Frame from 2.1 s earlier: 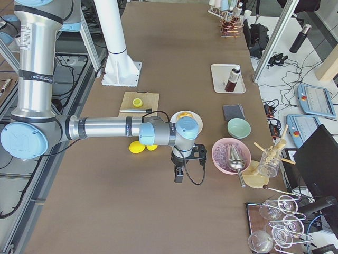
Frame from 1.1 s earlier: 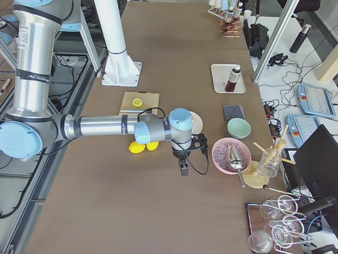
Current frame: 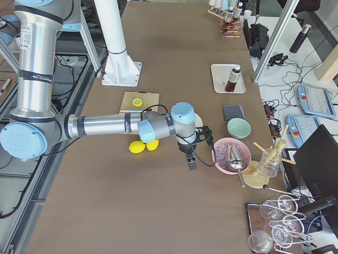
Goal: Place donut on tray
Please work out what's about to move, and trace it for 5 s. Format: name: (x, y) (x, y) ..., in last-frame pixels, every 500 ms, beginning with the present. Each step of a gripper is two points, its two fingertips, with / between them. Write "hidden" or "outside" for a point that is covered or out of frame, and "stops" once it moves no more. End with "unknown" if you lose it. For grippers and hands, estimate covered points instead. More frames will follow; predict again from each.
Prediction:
white plate: (186, 123) (186, 123) (186, 123) (186, 123) (186, 123) (184, 123) (187, 112) (193, 96) (198, 80) (202, 62) (203, 53)
golden donut: hidden hidden hidden hidden (185, 117) (183, 117) (186, 108) (192, 92) (197, 77) (201, 59) (202, 50)
robot's left gripper: outside outside (205, 0)/(205, 3) (206, 1)/(205, 4) (205, 1)/(205, 4) (205, 1)/(205, 4) (205, 1)/(205, 3) (205, 1)/(205, 3) (201, 8)/(203, 9) (198, 18)/(201, 19) (196, 29)/(199, 31)
robot's right gripper: (187, 152)/(192, 168) (196, 134)/(200, 148) (197, 127)/(199, 140) (190, 133)/(192, 146) (185, 132)/(185, 143) (185, 136)/(185, 140) (184, 132)/(184, 133) (187, 117)/(187, 118) (197, 93)/(197, 93) (200, 69)/(200, 70) (200, 60)/(200, 60)

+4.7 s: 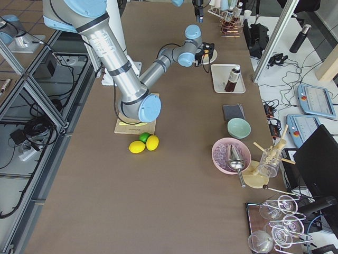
white plate: (203, 56) (203, 51) (203, 47) (204, 44) (204, 44) (204, 44) (203, 44) (202, 45) (213, 50) (224, 55) (233, 60)
golden donut: (202, 53) (202, 49) (203, 45) (203, 42) (204, 42) (204, 42) (203, 42) (203, 43) (212, 48) (222, 53) (230, 59)
robot's left gripper: (197, 23)/(200, 24) (195, 32)/(198, 33) (194, 36)/(197, 37) (194, 37)/(196, 38) (195, 38)/(195, 38) (195, 38)/(195, 38) (195, 38)/(195, 38) (195, 39)/(196, 39) (205, 44)/(205, 45) (219, 48)/(219, 48) (224, 53)/(224, 54)
robot's right gripper: (200, 64)/(200, 65) (200, 58)/(200, 59) (200, 53)/(200, 53) (199, 52)/(199, 52) (200, 52)/(200, 52) (200, 52)/(200, 53) (200, 48)/(199, 52) (198, 38)/(195, 49) (195, 34)/(192, 46) stops

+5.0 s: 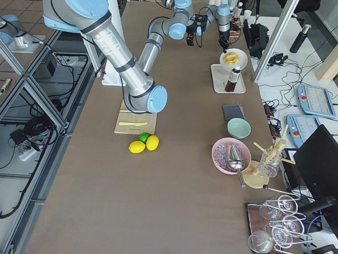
white plate: (233, 60) (232, 65) (230, 69) (229, 71) stops
golden donut: (231, 58) (228, 67) (225, 70) stops
robot's left gripper: (224, 53)/(224, 53) (222, 59)/(222, 60) (221, 60)/(222, 61) (216, 50)/(221, 54) (207, 26)/(210, 30) outside/(205, 4) outside outside outside stops
robot's right gripper: (195, 33)/(192, 45) (195, 40)/(192, 52) (194, 42)/(192, 54) (195, 50)/(194, 61) (203, 68)/(203, 77) (208, 103)/(213, 114) (200, 136)/(206, 150) (181, 160)/(184, 178) (174, 167)/(175, 186) (173, 168)/(174, 187) (175, 172)/(176, 192)

